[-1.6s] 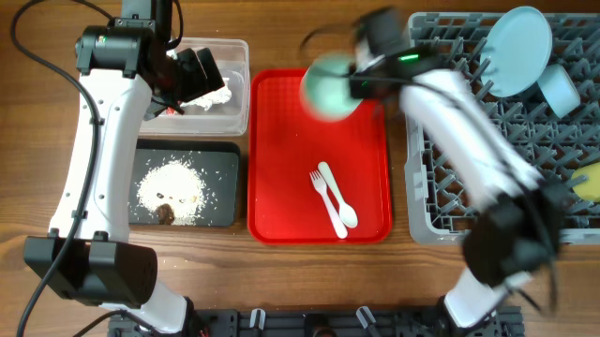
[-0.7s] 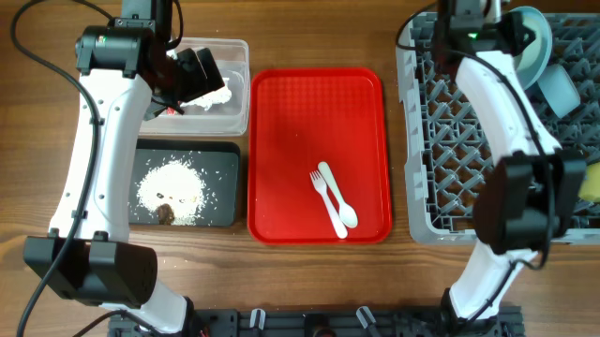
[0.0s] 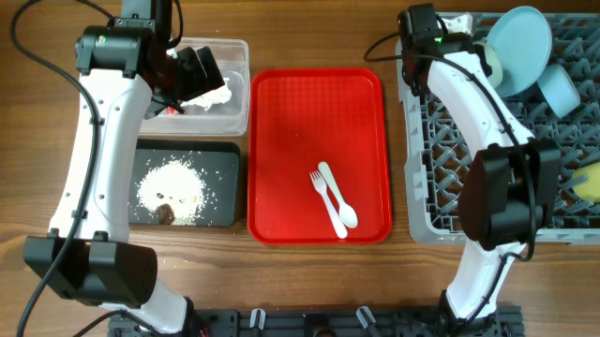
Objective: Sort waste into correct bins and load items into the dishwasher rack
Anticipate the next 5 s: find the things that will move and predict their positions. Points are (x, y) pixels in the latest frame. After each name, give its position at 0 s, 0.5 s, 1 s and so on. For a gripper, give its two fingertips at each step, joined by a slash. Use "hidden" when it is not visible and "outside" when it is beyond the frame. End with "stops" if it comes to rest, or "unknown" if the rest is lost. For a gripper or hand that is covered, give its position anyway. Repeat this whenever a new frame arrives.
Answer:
pale green bowl: (482, 67) (470, 79) (457, 90) stops
white plastic spoon: (339, 198) (339, 198) (339, 198) (339, 198) (342, 196) (344, 194) (345, 191) (360, 181) (417, 150) (419, 165) hidden
robot's right gripper: (484, 72)/(485, 72) (401, 84)/(433, 79) (337, 175)/(362, 166) (334, 200)/(356, 192) (338, 197)/(355, 191) (342, 200)/(356, 195) (347, 195)/(349, 194) (347, 172)/(350, 171) (428, 146)/(431, 146) (422, 155)/(441, 157) (346, 168)/(368, 162)

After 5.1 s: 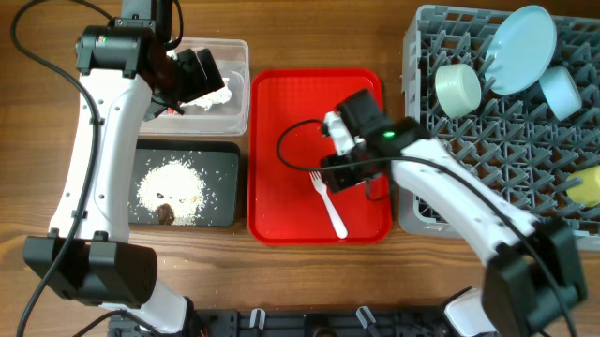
white plastic fork: (328, 203) (332, 203) (338, 201) (376, 187) (414, 173) (433, 168) (431, 172) (429, 176) (431, 180) stops
robot's left gripper: (169, 104)/(216, 84) (169, 104)/(216, 84) (169, 104)/(216, 84) (169, 104)/(216, 84) (169, 104)/(216, 84) (169, 104)/(216, 84) (169, 104)/(216, 84) (169, 104)/(216, 84) (169, 104)/(216, 84) (169, 102)/(217, 82) (180, 134)/(230, 121)
robot's right gripper: (324, 180)/(346, 171) (314, 186)/(336, 178) (327, 187)/(337, 184) (335, 166)/(345, 164) (443, 118)/(454, 119) (423, 143)/(441, 144) (406, 145)/(415, 145) (408, 148)/(417, 149) (413, 157)/(416, 157) (414, 111)/(443, 114) (404, 129)/(451, 128)

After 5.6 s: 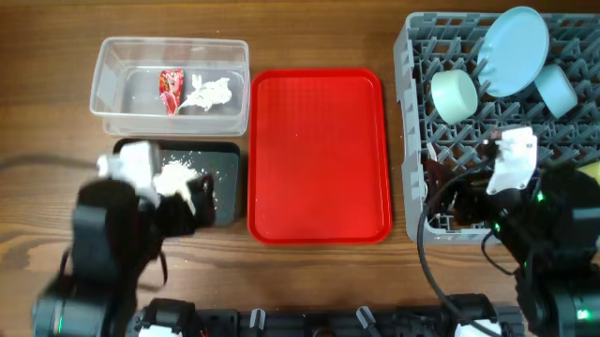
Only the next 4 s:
robot's left gripper: (158, 183)/(211, 176) (143, 227)/(198, 223) (145, 236)/(199, 231) (145, 235)/(200, 231) (145, 236)/(200, 231) (145, 236)/(200, 231) (133, 225)/(187, 215) (134, 192)/(180, 179) (144, 184)/(190, 174)
robot's right gripper: (428, 162)/(485, 152) (423, 162)/(478, 153) (428, 150)/(485, 141) (429, 167)/(488, 156) (416, 176)/(467, 167) stops

